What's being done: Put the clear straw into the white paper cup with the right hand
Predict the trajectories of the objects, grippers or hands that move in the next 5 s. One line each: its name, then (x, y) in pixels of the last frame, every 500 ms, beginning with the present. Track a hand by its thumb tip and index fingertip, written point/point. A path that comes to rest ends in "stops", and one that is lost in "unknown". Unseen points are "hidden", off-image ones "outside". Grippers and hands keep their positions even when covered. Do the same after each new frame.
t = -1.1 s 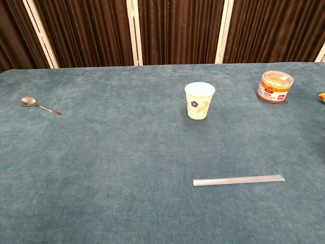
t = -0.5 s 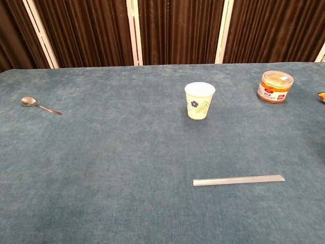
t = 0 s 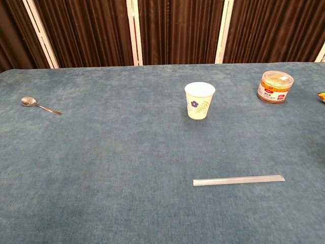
clear plastic straw: (239, 180) (239, 180) (239, 180) (239, 180) (239, 180) (238, 177) (235, 167) (225, 118) (212, 44) (198, 39) (192, 56)
robot hand: outside outside (276, 167)/(267, 146) (248, 181)/(240, 162) (225, 180)/(220, 165) (222, 181)/(219, 170) (221, 172)/(219, 165) (211, 120)/(210, 112) (206, 39)/(209, 32) (192, 32)/(195, 27) (187, 46)/(189, 42)

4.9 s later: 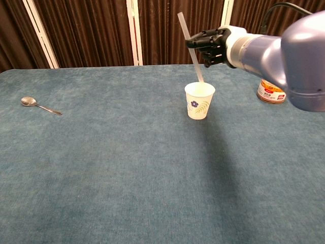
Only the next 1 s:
clear plastic straw: (192, 54) (190, 64) (187, 78)
robot hand: (187, 44)/(189, 40) (185, 55)/(188, 51) (183, 57)/(184, 52)

